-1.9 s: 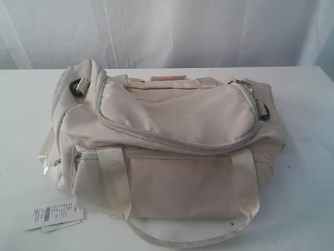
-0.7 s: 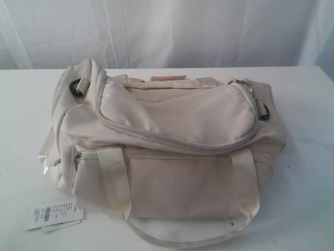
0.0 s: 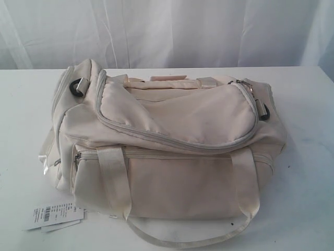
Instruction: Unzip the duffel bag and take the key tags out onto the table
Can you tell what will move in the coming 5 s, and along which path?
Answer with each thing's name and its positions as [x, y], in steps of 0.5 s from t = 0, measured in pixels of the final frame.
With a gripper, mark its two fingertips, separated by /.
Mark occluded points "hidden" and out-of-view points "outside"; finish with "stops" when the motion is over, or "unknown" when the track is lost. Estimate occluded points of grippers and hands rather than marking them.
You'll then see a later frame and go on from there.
robot's left gripper: outside outside outside [8, 110]/[10, 111] [91, 161]/[92, 164] [98, 168]/[98, 170] [98, 168]/[98, 170] [99, 169]/[99, 171] [99, 169]/[99, 171] [95, 160]/[96, 162] [94, 160]/[95, 162]
robot's right gripper: outside outside outside outside [243, 70]/[246, 70] [242, 85]/[259, 81] [246, 96]/[253, 94] [256, 94]/[261, 93] [259, 95]/[265, 95] [265, 100]/[271, 99] [273, 108]/[279, 108]

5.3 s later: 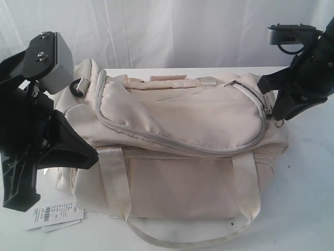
robot's left gripper: [94, 160]/[95, 162] [95, 161]/[95, 163] [94, 163]/[95, 165] [95, 163]/[95, 165] [81, 163]/[82, 166] [68, 160]/[69, 162] [52, 158]/[54, 160] [45, 157]/[46, 159] [45, 157]/[46, 159] [54, 143]/[55, 145] [70, 128]/[88, 144]
robot's right gripper: [275, 119]/[281, 119] [277, 138]/[283, 138] [266, 159]/[272, 158] [228, 165]/[233, 164] [170, 158]/[176, 157] [137, 138]/[144, 137] [90, 134]/[97, 132] [74, 122]/[81, 121] [64, 116]/[93, 106] [135, 125]/[152, 101] [161, 142]/[175, 109]

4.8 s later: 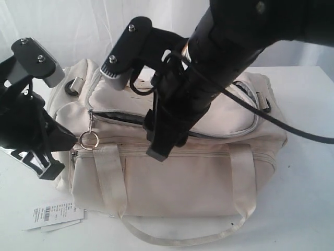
robot's left gripper: [70, 137]/[77, 143] [75, 133]/[93, 149] [81, 134]/[100, 148] [87, 140]/[103, 151] [77, 130]/[93, 144] [68, 120]/[84, 135] [63, 117]/[79, 133] [58, 109]/[74, 125] [61, 100]/[78, 114] [65, 78]/[83, 91] [70, 71]/[88, 82]
robot's right gripper: [153, 141]/[168, 108] [157, 142]/[171, 110] [154, 143]/[169, 111] [155, 143]/[169, 111] [143, 135]/[159, 104] [128, 129]/[147, 99] [138, 139]/[146, 125] [149, 142]/[150, 140] [150, 147]/[151, 146] stops

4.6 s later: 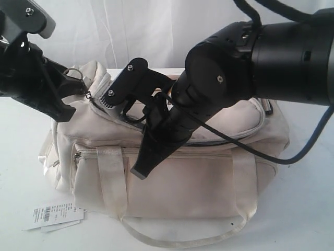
robot's left gripper: [66, 73]/[85, 86] [72, 70]/[91, 80] [89, 52]/[106, 61] [96, 54]/[112, 61] [96, 56]/[112, 62] [81, 49]/[109, 58] [63, 73]/[70, 76] [39, 125]/[41, 126] [47, 131]/[49, 132] stops
robot's right gripper: [150, 148]/[151, 146] [149, 148]/[150, 147] [149, 149]/[150, 148] [149, 150]/[150, 148] [149, 151]/[150, 149] [150, 152]/[151, 151] [149, 154]/[153, 150] [147, 143]/[163, 122] [182, 148]/[191, 123] [194, 154]/[199, 129] [188, 148]/[194, 123]

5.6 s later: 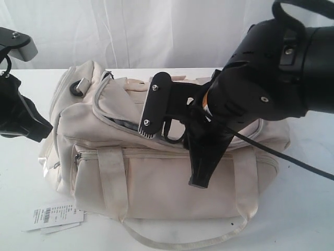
cream duffel bag: [166, 145] [166, 145] [166, 144] [166, 143] [166, 140] [166, 139] stops
robot's left gripper: [48, 131]/[50, 131] [48, 131]/[50, 131] [48, 131]/[50, 131] [48, 131]/[50, 131] [48, 131]/[50, 131] [50, 131]/[52, 132] [50, 132]/[52, 133] [49, 137]/[51, 138] stops
robot's right gripper: [191, 149]/[195, 132] [195, 137]/[195, 136] [193, 136]/[194, 135] [188, 97]/[188, 96] [181, 42]/[182, 41] [186, 35]/[190, 33] [188, 22]/[220, 11] [207, 44]/[235, 30] [169, 44]/[195, 37] [183, 26]/[205, 30] [191, 32]/[214, 32]

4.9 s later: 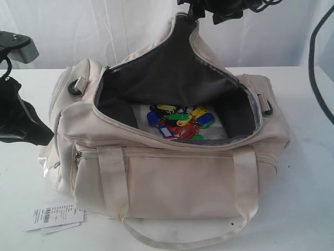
robot's left gripper: [49, 139]/[51, 139] [49, 139]/[51, 139] [49, 139]/[51, 140] [53, 140]/[55, 140] [53, 140]/[55, 141] [55, 140]/[57, 141] [58, 142]/[59, 143] [74, 138]/[76, 139] [101, 115]/[102, 116] [143, 94]/[144, 95] [163, 142]/[165, 143]
robot's right gripper: [187, 22]/[212, 23] [176, 49]/[176, 49] [213, 56]/[213, 56] [211, 36]/[211, 36] [161, 61]/[161, 61] [147, 69]/[147, 69] [183, 48]/[183, 48] [233, 73]/[233, 73] [266, 116]/[266, 116] [262, 98]/[262, 98] [270, 93]/[270, 93]

